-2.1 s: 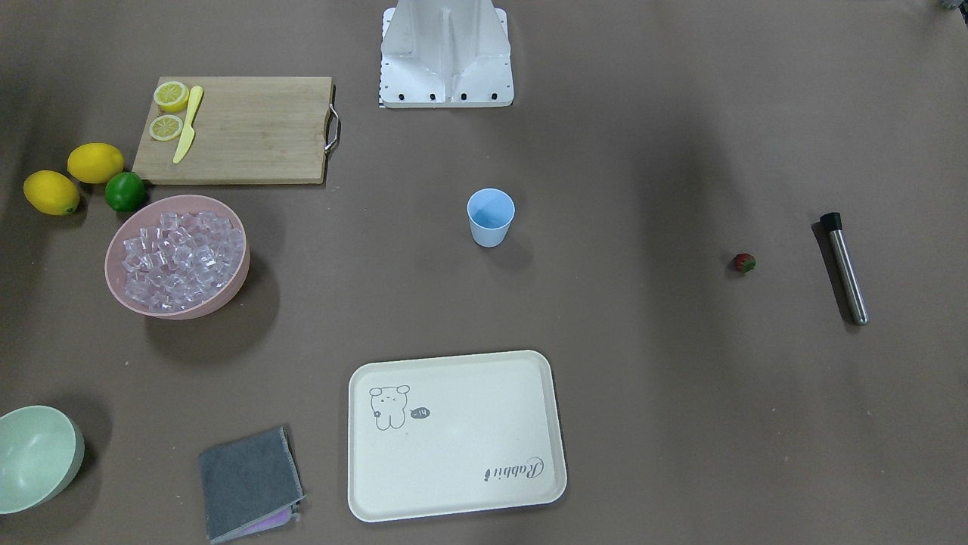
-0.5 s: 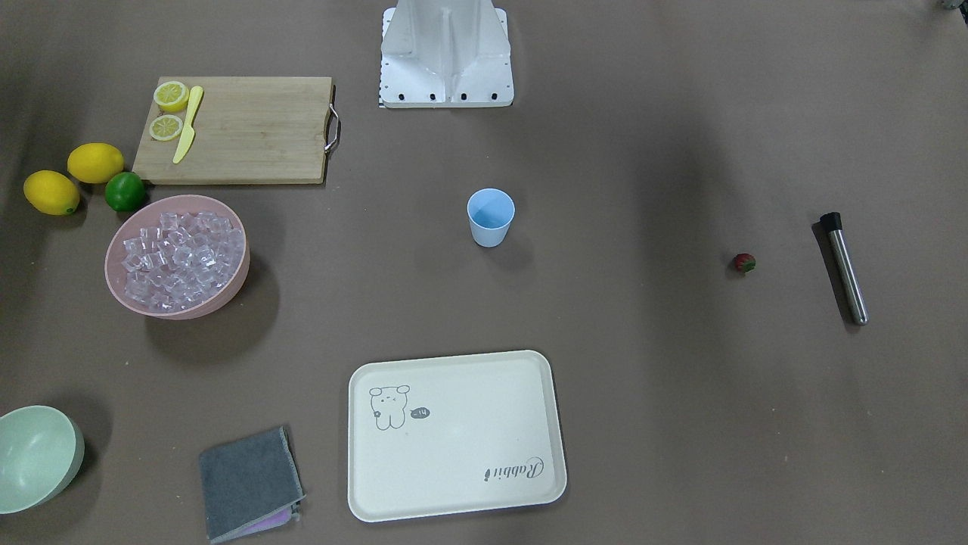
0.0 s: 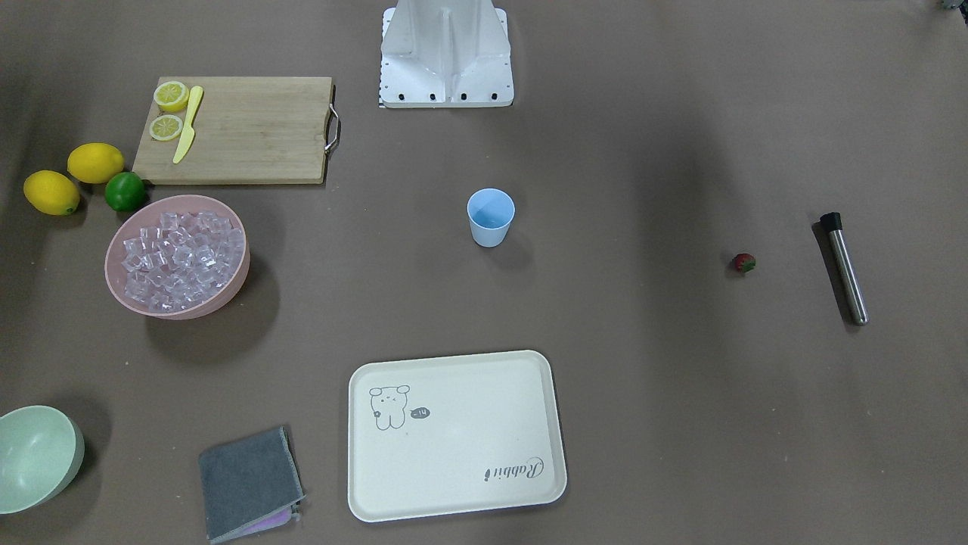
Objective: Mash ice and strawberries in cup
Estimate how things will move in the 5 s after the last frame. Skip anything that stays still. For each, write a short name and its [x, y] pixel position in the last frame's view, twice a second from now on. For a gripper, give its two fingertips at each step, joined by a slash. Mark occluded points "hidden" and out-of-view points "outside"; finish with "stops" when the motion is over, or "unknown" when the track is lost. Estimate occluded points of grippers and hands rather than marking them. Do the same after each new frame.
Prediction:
robot's right gripper: outside outside outside outside outside outside [60, 264]/outside [146, 263]/[83, 277] [208, 251]/[148, 268] [218, 250]/[161, 267] [217, 257]/[160, 271]

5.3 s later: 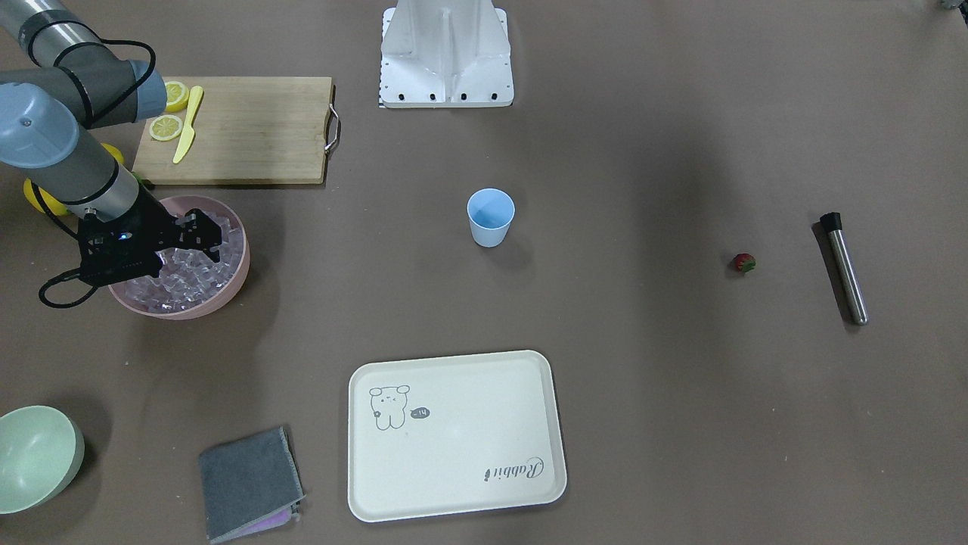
clear ice cube: [203, 279] [203, 279] [203, 279] [203, 279] [203, 279] [194, 275] [183, 271] [281, 250] [381, 228] [462, 209] [481, 200]
robot's right gripper: [217, 258]/[161, 272] [217, 261]/[165, 273] [220, 267]/[174, 279] [224, 272]/[180, 283] [218, 275]/[189, 282] [213, 273]/[194, 278] [197, 270]/[176, 276] [285, 258]/[265, 264] [433, 221]/[414, 229] [478, 210]/[460, 217] [492, 200]/[476, 207]

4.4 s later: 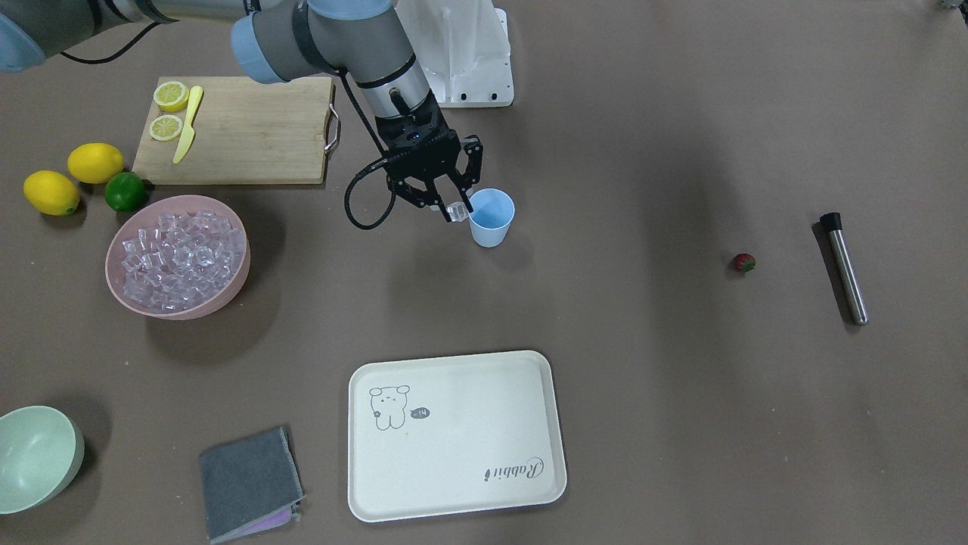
clear ice cube: [457, 212] [479, 201] hidden hidden hidden hidden hidden hidden hidden hidden hidden
robot's right gripper: [474, 211]/[457, 219] [490, 201]/[474, 208] [495, 203]/[478, 211] [516, 196]/[476, 213] [461, 211]/[405, 232] [316, 251]/[255, 265] [223, 257]/[162, 268] [202, 251]/[145, 261] [219, 248]/[181, 256] [218, 246]/[184, 255] [223, 247]/[194, 255]

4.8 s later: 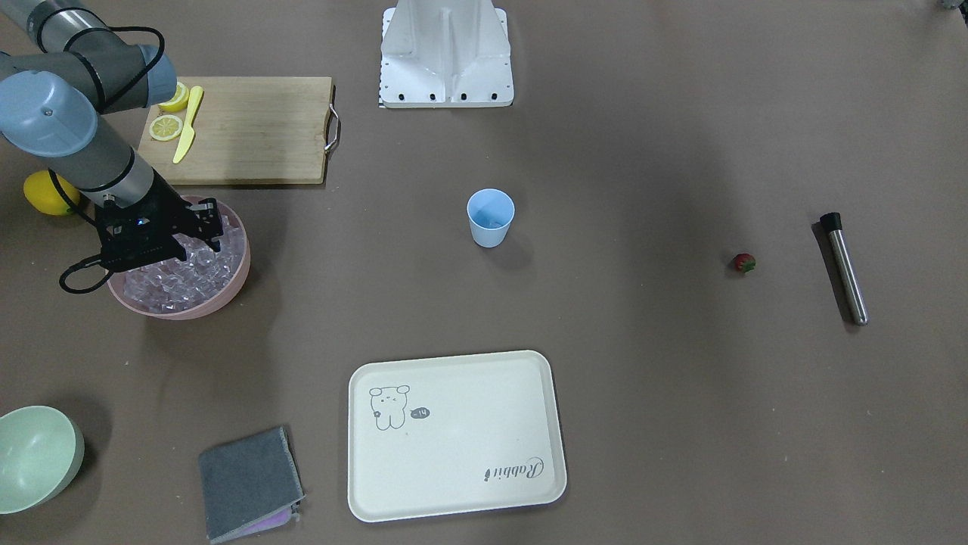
clear ice cube: [206, 256] [206, 256] [206, 256] [214, 254] [244, 248] [324, 229] [434, 203] [474, 204] [485, 215] [490, 221] [490, 221]
robot's right gripper: [219, 247]/[188, 256] [224, 247]/[198, 254] [218, 248]/[203, 253] [211, 251]/[198, 255] [224, 246]/[210, 251] [359, 222]/[345, 228] [456, 193]/[443, 199] [492, 207]/[479, 212] [499, 205]/[486, 210] [512, 192]/[472, 209] [469, 206]/[410, 225]

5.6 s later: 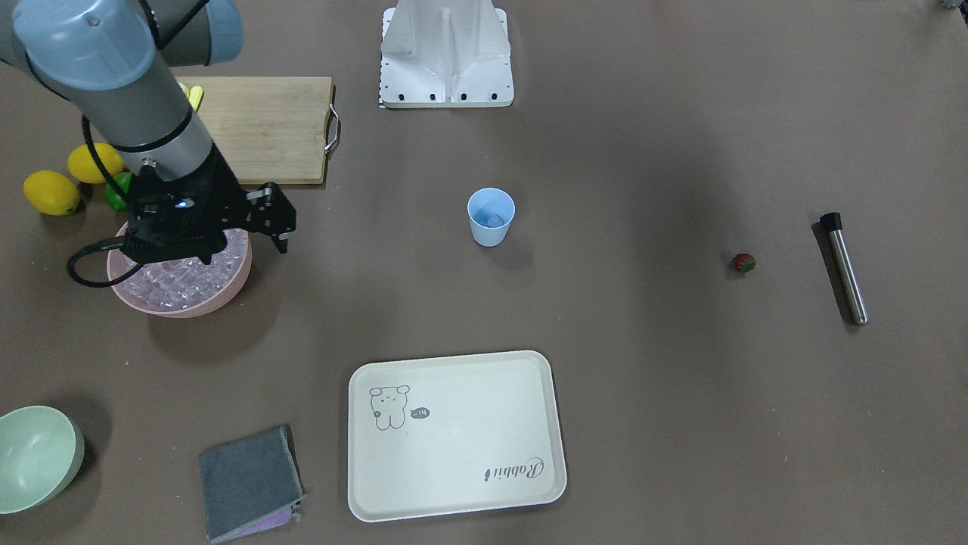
robot's right gripper: [286, 249]/[217, 259] [208, 252]/[139, 262] [186, 251]/[119, 261] [196, 254]/[145, 264] [209, 253]/[159, 264] [221, 253]/[176, 260] [198, 257]/[162, 241] [198, 267]/[179, 236] [230, 263]/[217, 230] [239, 262]/[228, 229] [235, 266]/[224, 234]

